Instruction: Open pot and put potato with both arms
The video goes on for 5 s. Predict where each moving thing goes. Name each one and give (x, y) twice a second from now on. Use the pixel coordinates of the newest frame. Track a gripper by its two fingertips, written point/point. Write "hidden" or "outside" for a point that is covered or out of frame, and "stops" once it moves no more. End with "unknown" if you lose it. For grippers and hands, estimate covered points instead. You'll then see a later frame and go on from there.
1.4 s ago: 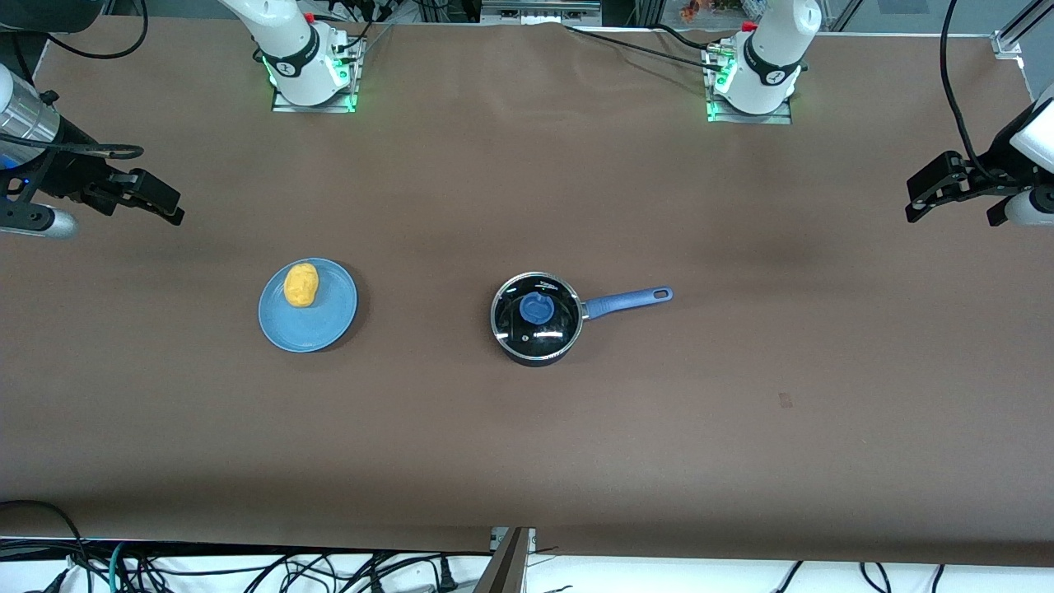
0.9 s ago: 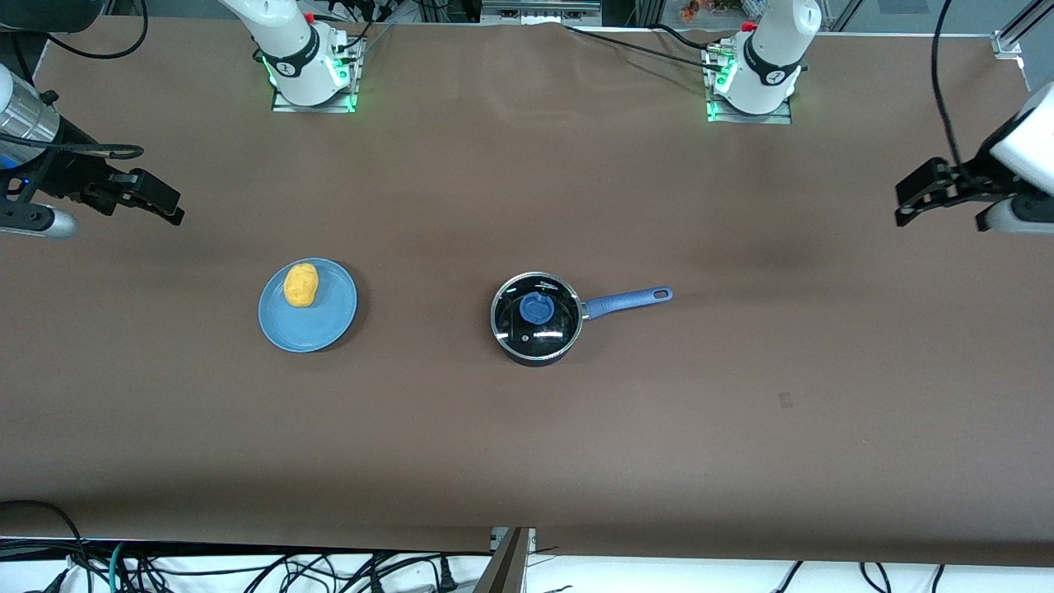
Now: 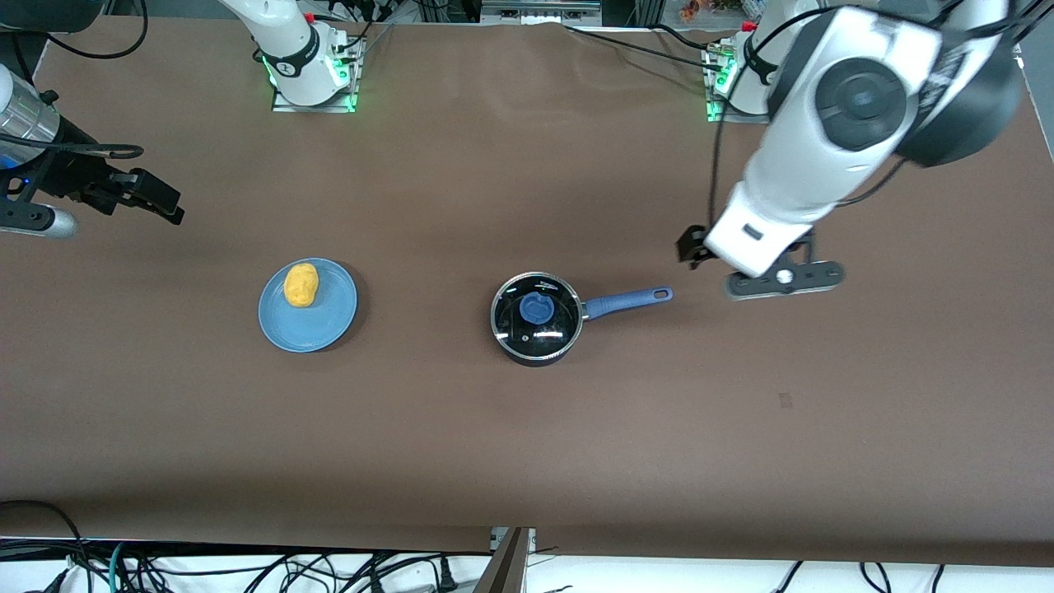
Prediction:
robot's left gripper: (694, 262)/(756, 255) (602, 294)/(655, 280) (555, 306)/(601, 285) (528, 307)/(570, 285) (516, 322)/(556, 297) (520, 339)/(555, 310) (521, 341)/(554, 311) (516, 337)/(548, 306) (518, 333)/(549, 301) (526, 326)/(551, 301) (531, 322)/(546, 307)

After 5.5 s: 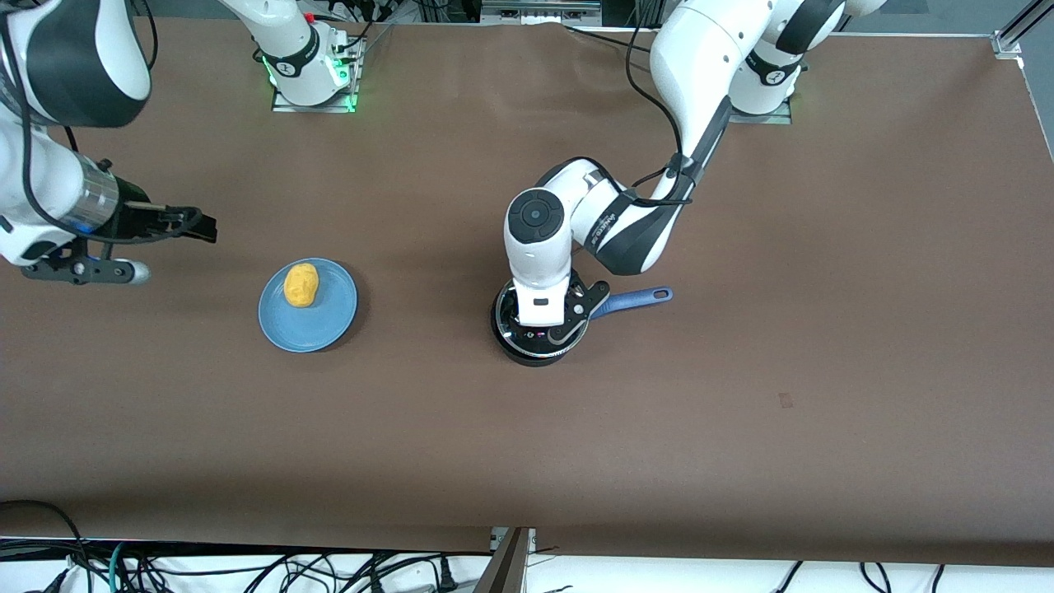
glass lid with blue knob: (540, 315) (574, 320) (638, 328) (736, 340) (775, 372) (789, 377) (791, 367) (794, 361) stops
yellow potato: (301, 285) (301, 285) (301, 285) (301, 285) (301, 285) (316, 283) (340, 281) (411, 300) (503, 329) (528, 327) (524, 313)
robot's left gripper: (535, 322)/(550, 307) (559, 328)/(576, 313) (622, 331)/(644, 320) (729, 347)/(755, 342) (769, 385)/(794, 385) (780, 387)/(803, 388) (773, 373)/(795, 376) (793, 364)/(815, 369) (788, 359)/(809, 364) (791, 356)/(812, 362) (789, 356)/(818, 364)
robot's right gripper: (152, 232)/(210, 235) (199, 267)/(253, 269) (252, 291)/(298, 294) (267, 287)/(310, 290) (275, 287)/(312, 290) (285, 288)/(313, 291) (299, 287)/(325, 294) (427, 285)/(447, 305) (496, 317)/(511, 345) (477, 315)/(499, 354) (341, 291)/(381, 322)

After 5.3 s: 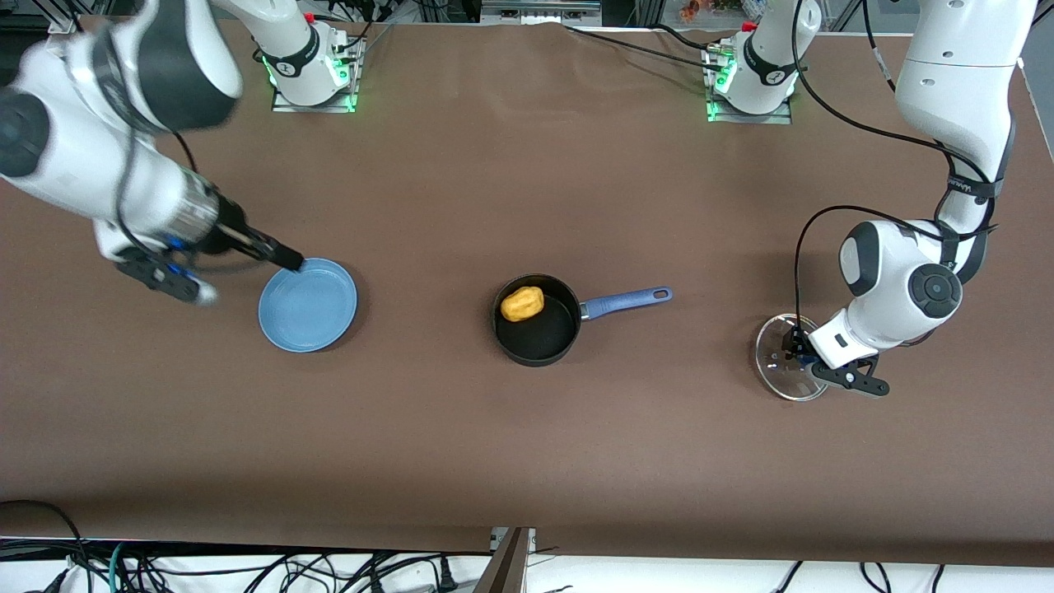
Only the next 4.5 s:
robot's left gripper: (789, 356)/(821, 366) (793, 362)/(827, 372) (809, 372)/(847, 382) (824, 361)/(864, 370) (864, 319)/(910, 329) (897, 256)/(948, 267) (916, 233)/(974, 242) (854, 229)/(917, 240) (878, 253)/(945, 260) (903, 258)/(974, 263)
robot's right gripper: (252, 243)/(298, 264) (151, 191)/(207, 197) (117, 187)/(178, 189) (108, 193)/(171, 195) (102, 194)/(166, 196) (109, 190)/(173, 191) stops

